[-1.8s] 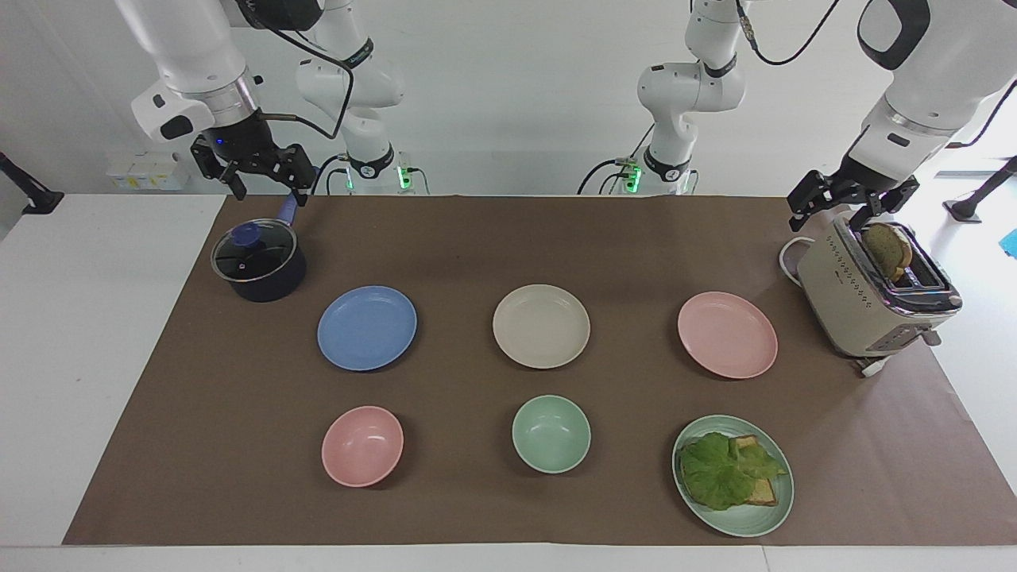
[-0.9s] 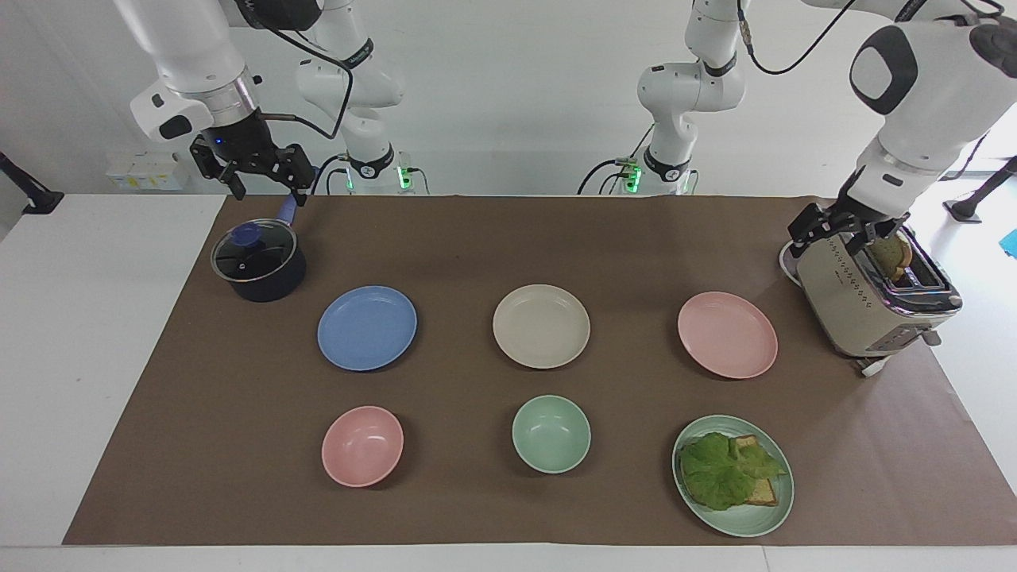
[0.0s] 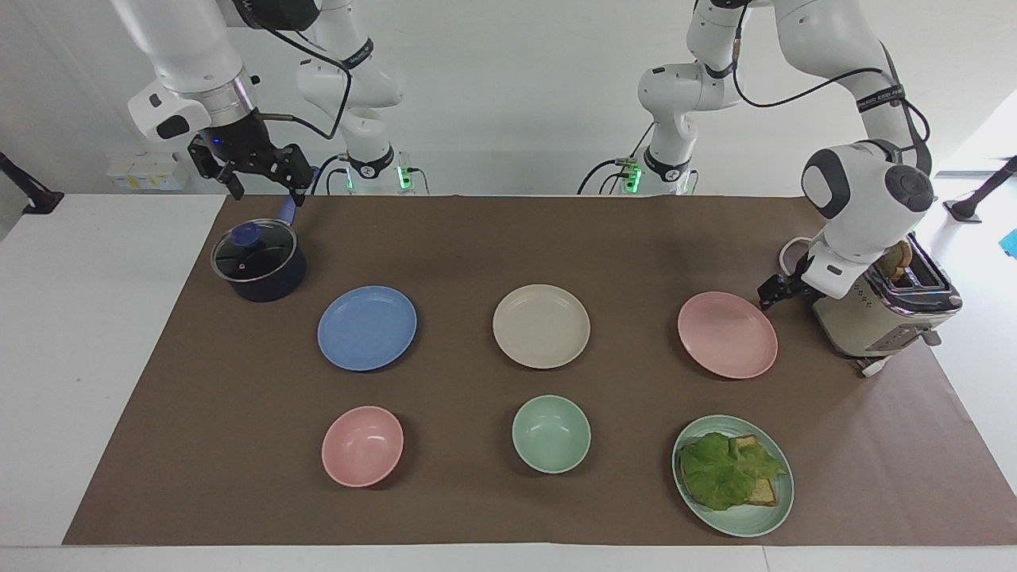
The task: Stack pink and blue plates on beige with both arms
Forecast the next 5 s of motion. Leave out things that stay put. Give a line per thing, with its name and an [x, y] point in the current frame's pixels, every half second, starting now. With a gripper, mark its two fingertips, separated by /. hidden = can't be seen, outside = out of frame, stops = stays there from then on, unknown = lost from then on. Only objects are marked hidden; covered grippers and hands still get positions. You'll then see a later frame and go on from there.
pink plate: [728, 334] [728, 334] [729, 332] [697, 313] [638, 304] [580, 306] [545, 327] stops
robot's left gripper: [761, 318]/[801, 313] [757, 323]/[787, 310] [765, 313]/[767, 311] [742, 288]/[744, 287] [646, 277]/[647, 277] [592, 296]/[594, 295] [586, 308]/[591, 306] [586, 306]/[617, 294] [682, 285]/[726, 276] [780, 251]/[833, 248] [799, 227]/[856, 226]
robot's right gripper: [242, 195]/[298, 201] [242, 195]/[298, 201] [242, 195]/[298, 201] [242, 195]/[298, 201] [242, 195]/[298, 201] [242, 195]/[298, 201] [241, 195]/[298, 201] [241, 195]/[298, 201] [239, 194]/[295, 201] [235, 211]/[292, 217] [264, 272]/[315, 277]

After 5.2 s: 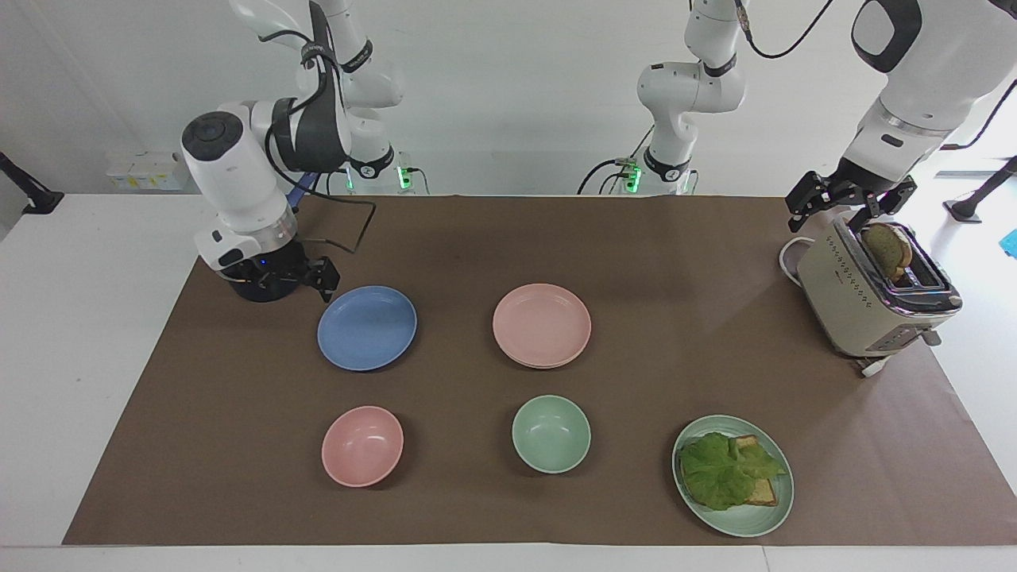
blue plate: [367, 327] [367, 327] [367, 327] [367, 327] [373, 330] [413, 309] [483, 313] [528, 310] [539, 311] stops
robot's right gripper: [278, 294]/[327, 299] [306, 331]/[350, 333] [288, 334]/[330, 332] [310, 335]/[333, 333] [322, 334]/[324, 333] [358, 313]/[360, 312] [428, 315]/[430, 315] [479, 313]/[481, 312] [491, 313]/[492, 313] [493, 317]/[495, 317] [492, 322]/[494, 321]

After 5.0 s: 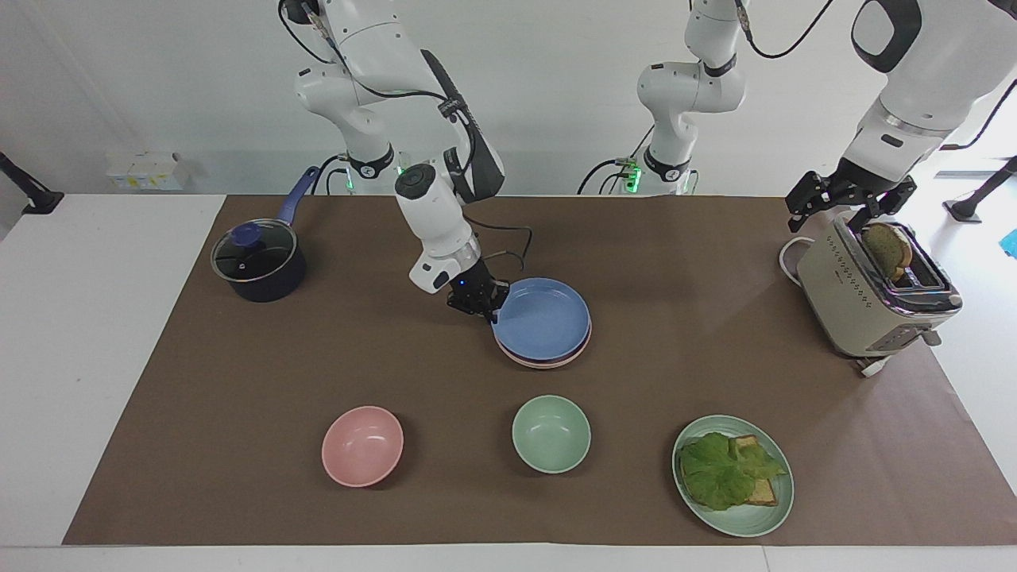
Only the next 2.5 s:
robot's right gripper: [492, 322]/[494, 321] [475, 327]/[507, 320] [361, 309]/[404, 308] [257, 257]/[306, 264] [225, 211]/[281, 217] [232, 211]/[291, 217]

